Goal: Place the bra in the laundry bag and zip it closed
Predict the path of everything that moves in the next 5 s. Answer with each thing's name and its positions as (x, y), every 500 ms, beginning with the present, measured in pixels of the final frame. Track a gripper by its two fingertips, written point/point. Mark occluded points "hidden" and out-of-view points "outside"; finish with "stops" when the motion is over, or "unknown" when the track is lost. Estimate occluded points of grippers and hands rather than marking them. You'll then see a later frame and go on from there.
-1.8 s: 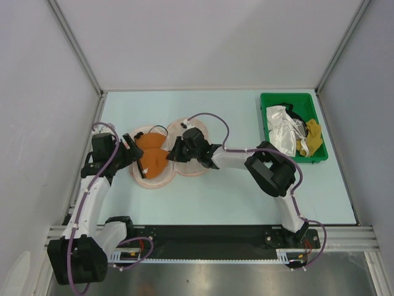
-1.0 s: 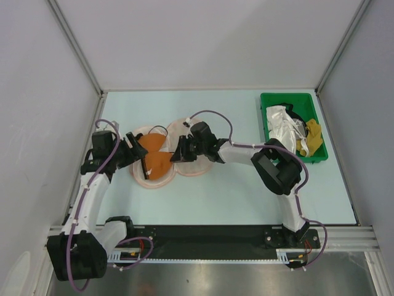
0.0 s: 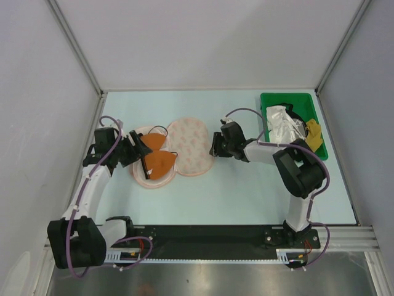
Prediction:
orange bra with black straps: (155, 156) (162, 156) (171, 155) (176, 155) (176, 156) (172, 157) hidden hidden hidden hidden hidden
pink patterned laundry bag: (171, 152) (178, 153) (184, 154) (186, 154) (183, 154) (178, 153) (172, 156) (168, 158) (165, 159) (165, 159) (170, 157)
robot's left gripper: (139, 158)/(151, 151) (149, 155)/(162, 151) (213, 154)/(228, 163) (213, 152)/(227, 161) (219, 161)/(219, 161) (185, 152)/(185, 152) (157, 163)/(157, 163) (145, 171)/(145, 171) (134, 167)/(150, 156) (138, 168)/(146, 162) (153, 167)/(153, 167)
robot's right gripper: (210, 152)/(217, 153) (222, 153)/(222, 153) (229, 150)/(229, 150) (223, 153)/(223, 153) (218, 152)/(218, 152) (208, 149)/(214, 150) (192, 159)/(202, 161) (179, 158)/(189, 164) (175, 157)/(184, 164) (173, 157)/(182, 164) (177, 161)/(186, 168)

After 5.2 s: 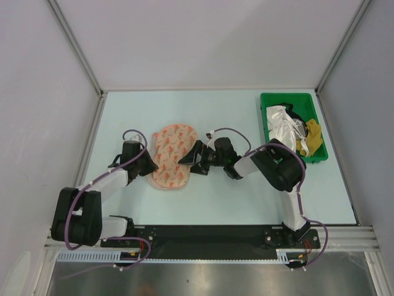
pink patterned laundry bag: (172, 156) (172, 156) (176, 153) (188, 152) (194, 156) (192, 154) (190, 154) (190, 153) stops
robot's left gripper: (156, 167)/(156, 167) (139, 170)/(150, 163) (155, 168)/(156, 168) (170, 164)/(170, 164) (172, 163)/(172, 163) (151, 146)/(171, 145) (165, 181)/(174, 181) (175, 186)/(186, 186) (177, 186)/(185, 187) (179, 180)/(188, 181) (181, 175)/(186, 175)
robot's right gripper: (179, 163)/(188, 170) (175, 162)/(183, 169) (177, 164)/(185, 171) (194, 170)/(202, 176) (201, 170)/(207, 174) (191, 176)/(195, 179) (188, 175)/(193, 180) (187, 173)/(188, 174) (185, 171)/(186, 172) stops

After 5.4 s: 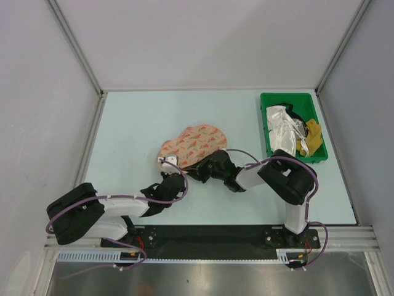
pink patterned laundry bag: (192, 149) (195, 150) (196, 152) (198, 151) (199, 150) (199, 148) stops
robot's left gripper: (183, 174)/(183, 174) (181, 176)/(181, 176) (186, 179)/(186, 179) (177, 180)/(181, 181) (173, 179)/(180, 179) (177, 178)/(184, 178) (182, 172)/(185, 172) (181, 169)/(181, 169) (171, 172)/(171, 172) (180, 172)/(183, 173) (185, 168)/(189, 169)
robot's right gripper: (184, 170)/(184, 171) (184, 171)/(185, 172) (188, 172)/(188, 173) (187, 173)/(188, 173) (187, 167)/(188, 168) (186, 164)/(186, 165) (186, 164)/(186, 165) (185, 165)/(186, 166) (188, 164)/(189, 165) stops

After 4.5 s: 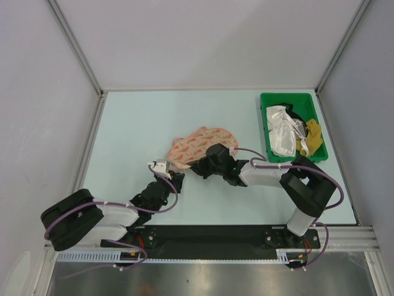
pink patterned laundry bag: (203, 149) (203, 148) (203, 148) (207, 150) (209, 152) (205, 150) (204, 149) (204, 148) (188, 147) (181, 152) (180, 154)
robot's left gripper: (180, 172)/(183, 173) (185, 168)/(189, 169) (185, 166)/(185, 166) (182, 170)/(182, 170) (193, 186)/(193, 186) (200, 188)/(200, 188) (208, 187)/(208, 187) (203, 186)/(203, 186) (196, 180)/(196, 180) (212, 183)/(212, 183) (209, 185)/(209, 185)
robot's right gripper: (189, 164)/(189, 165) (188, 163)/(188, 164) (188, 162)/(188, 163) (196, 167)/(196, 168) (210, 173)/(210, 173) (210, 167)/(217, 170) (213, 175)/(219, 180) (213, 174)/(213, 174) (210, 163)/(210, 163) (212, 166)/(219, 169) (210, 172)/(210, 172)

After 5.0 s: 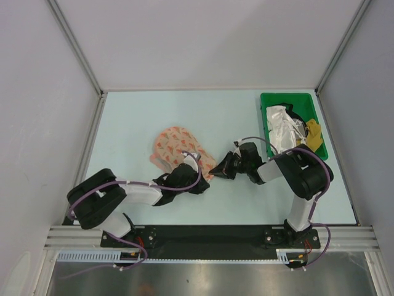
pink patterned laundry bag: (180, 154) (183, 151) (183, 154) (184, 157) (188, 156) (187, 158) (191, 160) (193, 155) (192, 153) (191, 151) (190, 147)
robot's left gripper: (209, 185)/(209, 185) (184, 183)/(184, 183) (200, 179)/(200, 179) (208, 182)/(208, 182) (185, 179)/(185, 179) (186, 178)/(186, 178) (198, 179)/(198, 179) (193, 180)/(193, 180) (184, 185)/(184, 185) (195, 180)/(195, 180) (187, 181)/(187, 181)
robot's right gripper: (210, 172)/(210, 172) (213, 162)/(213, 162) (212, 157)/(221, 162) (207, 170)/(210, 173) (215, 165)/(215, 165) (213, 148)/(223, 152) (206, 166)/(214, 171) (206, 159)/(206, 159) (201, 147)/(210, 150) (195, 174)/(203, 178) (199, 170)/(199, 170)

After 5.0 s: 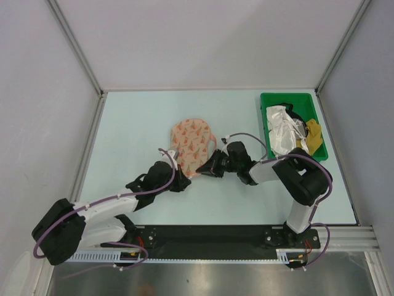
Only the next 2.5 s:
pink patterned laundry bag: (191, 147) (173, 145) (165, 154) (165, 155) (169, 153) (169, 152)
robot's left gripper: (190, 181)/(190, 181) (180, 181)/(180, 181) (194, 179)/(194, 179) (192, 181)/(192, 181) (176, 180)/(177, 180) (190, 180)/(202, 185)
robot's right gripper: (198, 170)/(198, 171) (195, 156)/(196, 157) (203, 164)/(210, 170) (195, 168)/(195, 168) (200, 160)/(203, 163) (214, 163)/(231, 166)

